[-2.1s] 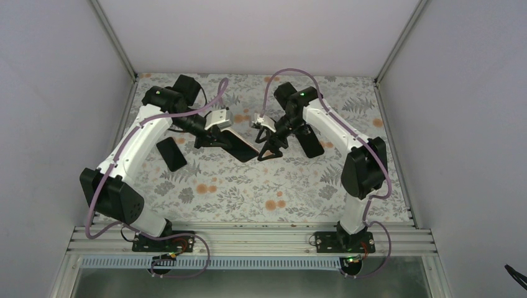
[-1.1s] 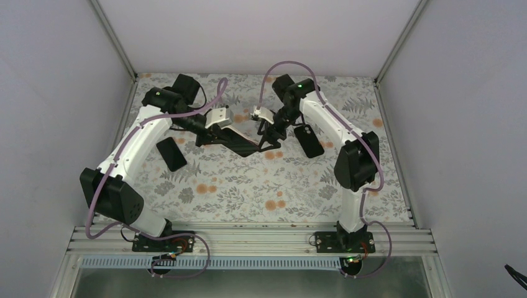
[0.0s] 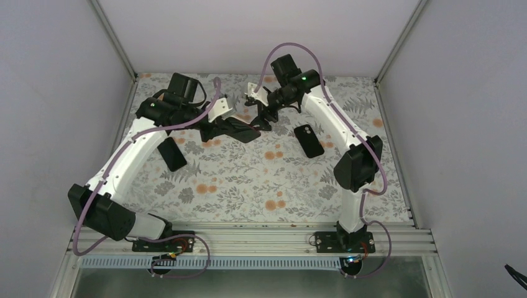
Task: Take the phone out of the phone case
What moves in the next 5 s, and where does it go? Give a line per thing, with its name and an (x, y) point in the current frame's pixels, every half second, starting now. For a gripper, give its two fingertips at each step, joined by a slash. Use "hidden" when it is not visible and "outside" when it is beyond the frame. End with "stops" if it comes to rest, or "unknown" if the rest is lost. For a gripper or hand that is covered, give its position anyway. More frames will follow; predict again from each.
black phone with magenta edge: (241, 129) (240, 119) (231, 114) (228, 117) (238, 93) (241, 60) (243, 59) (243, 59) (242, 57) (240, 55) (238, 54)
beige phone case: (241, 129) (240, 119) (231, 114) (228, 117) (238, 93) (241, 60) (243, 59) (243, 59) (242, 57) (240, 55) (238, 54)
robot's left gripper: (234, 126)/(235, 129) (232, 115)/(233, 118) (223, 111)/(224, 113) (217, 68)/(228, 90) (206, 63)/(224, 93) (237, 71)/(256, 94) (239, 60)/(259, 81) (239, 62)/(259, 82) (238, 63)/(258, 82) (235, 66)/(253, 79) (239, 69)/(246, 73)
robot's right gripper: (245, 130)/(244, 106) (242, 120)/(242, 104) (234, 115)/(234, 114) (237, 116)/(237, 115) (250, 93)/(251, 93) (251, 70)/(252, 70) (252, 70)/(253, 70) (252, 70)/(253, 69) (252, 68)/(253, 67) (249, 65)/(250, 64) (244, 65)/(245, 64)

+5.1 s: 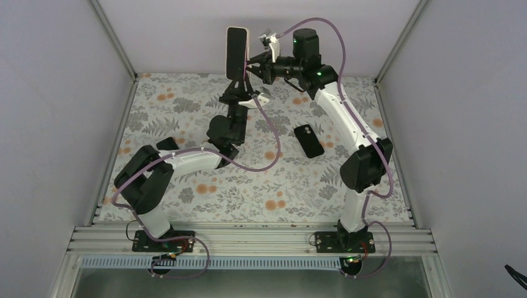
black phone with magenta edge: (237, 54) (237, 54) (230, 61) (223, 79) (235, 106) (236, 127) (239, 137) (237, 140) stops
beige phone case: (237, 54) (238, 54) (254, 66) (267, 133) (270, 162) stops
robot's left gripper: (240, 70)/(244, 72) (238, 70)/(241, 71) (235, 67)/(237, 68) (218, 86)/(220, 87) (233, 111)/(234, 113) (234, 128)/(235, 130) (242, 137)/(242, 139) (235, 141)/(237, 154) (249, 118)/(255, 145) (132, 82)/(160, 92) (117, 133)/(145, 132)
robot's right gripper: (243, 66)/(244, 65) (244, 65)/(245, 65) (267, 66)/(268, 65) (274, 143)/(275, 142) (285, 150)/(299, 136) (305, 131)/(325, 114) (303, 135)/(322, 119) (305, 134)/(325, 118) (319, 123)/(341, 111) (347, 110)/(373, 107) (360, 119)/(387, 119)

